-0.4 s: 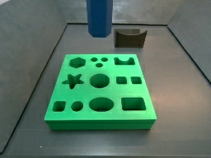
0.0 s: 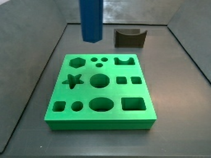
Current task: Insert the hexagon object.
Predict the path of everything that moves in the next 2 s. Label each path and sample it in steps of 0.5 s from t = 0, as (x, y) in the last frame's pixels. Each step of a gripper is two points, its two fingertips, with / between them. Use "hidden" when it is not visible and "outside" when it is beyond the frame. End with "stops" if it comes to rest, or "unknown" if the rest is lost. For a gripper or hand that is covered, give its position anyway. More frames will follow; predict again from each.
blue hexagonal peg: (91, 13) (74, 16) (71, 30) (73, 41) (75, 50)
robot gripper: outside outside (57, 15)/(78, 19) (61, 30)/(81, 34) (65, 42)/(83, 47)

